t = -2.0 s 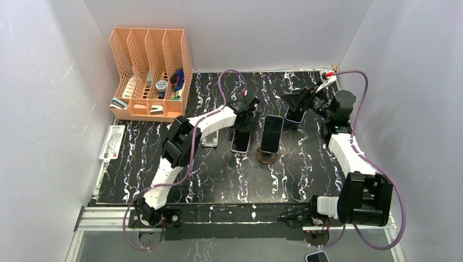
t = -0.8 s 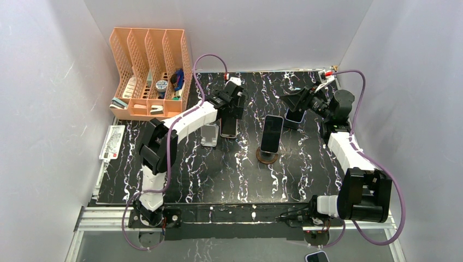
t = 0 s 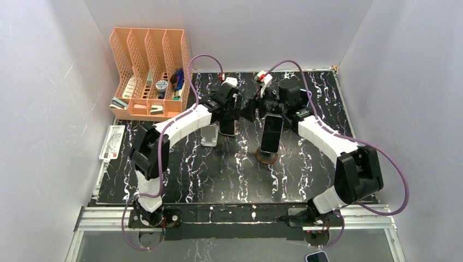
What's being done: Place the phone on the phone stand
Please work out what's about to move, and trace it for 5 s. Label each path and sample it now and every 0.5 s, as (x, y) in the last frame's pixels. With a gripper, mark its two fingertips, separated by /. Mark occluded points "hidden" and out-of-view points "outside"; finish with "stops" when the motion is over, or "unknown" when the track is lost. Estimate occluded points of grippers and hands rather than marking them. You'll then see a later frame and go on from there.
black phone with pale pink case: (227, 122) (225, 119) (225, 114) (225, 114) (225, 114) (225, 114) (225, 114) (225, 114) (225, 114) (224, 111) (225, 100)
left gripper: (237, 117)/(221, 116) (232, 114)/(218, 112) (231, 106)/(219, 104) (235, 97)/(221, 96) (234, 102)/(220, 100) (234, 104)/(219, 103) (234, 106)/(218, 105) (234, 107)/(218, 106) (234, 108)/(218, 106) (233, 104)/(217, 103) (234, 92)/(216, 92)
right gripper: (240, 112)/(250, 121) (238, 119)/(249, 128) (235, 120)/(245, 128) (237, 110)/(247, 121) (244, 103)/(256, 118) (246, 107)/(257, 122) (246, 108)/(257, 123) (245, 108)/(256, 123) (245, 109)/(255, 123) (241, 113)/(252, 126) (233, 114)/(244, 126)

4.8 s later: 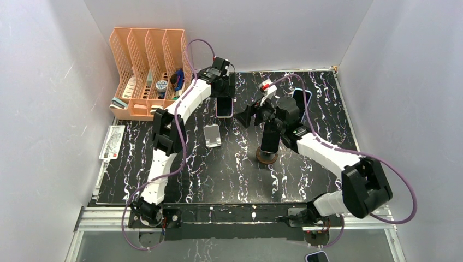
black phone with pale pink case: (224, 103) (225, 94) (226, 99) (226, 94) (227, 93) (225, 91) (224, 89) (224, 90) (223, 90) (219, 92) (216, 93)
left gripper: (234, 96)/(216, 95) (234, 85)/(216, 85) (235, 89)/(218, 89) (235, 84)/(218, 85) (236, 83)/(218, 84) (230, 83)/(215, 85) (222, 78)/(213, 81) (214, 75)/(209, 80) (212, 79)/(206, 83) stops
right gripper: (234, 115)/(246, 127) (229, 112)/(240, 122) (235, 100)/(245, 111) (232, 100)/(243, 110) (229, 98)/(240, 107) (226, 98)/(238, 106) (225, 99)/(236, 105) (224, 100)/(235, 106) (224, 101)/(235, 106) (221, 102)/(232, 107) (219, 102)/(229, 107)

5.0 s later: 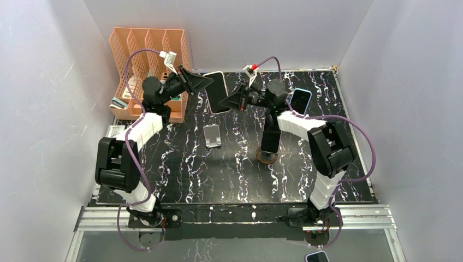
black phone with pale pink case: (216, 93) (213, 95) (215, 106) (214, 119) (214, 123) (215, 125) (215, 126) (215, 126) (214, 123) stops
left gripper: (213, 80)/(208, 85) (214, 82)/(208, 88) (217, 95)/(211, 99) (217, 108)/(211, 113) (218, 114)/(212, 119) (218, 115)/(212, 120) (218, 116)/(211, 121) (217, 116)/(211, 121) (214, 114)/(208, 120) (216, 114)/(210, 119) (216, 111)/(211, 117)
right gripper: (218, 102)/(229, 107) (216, 106)/(226, 109) (213, 109)/(224, 111) (248, 73)/(247, 80) (263, 57)/(257, 70) (265, 56)/(258, 70) (265, 57)/(258, 71) stops

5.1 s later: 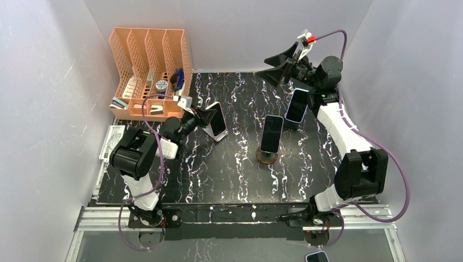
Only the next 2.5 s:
left gripper: (216, 110)/(211, 117) (217, 111)/(211, 117) (216, 113)/(211, 118) (217, 113)/(211, 119) (217, 120)/(212, 128) (216, 127)/(212, 139)

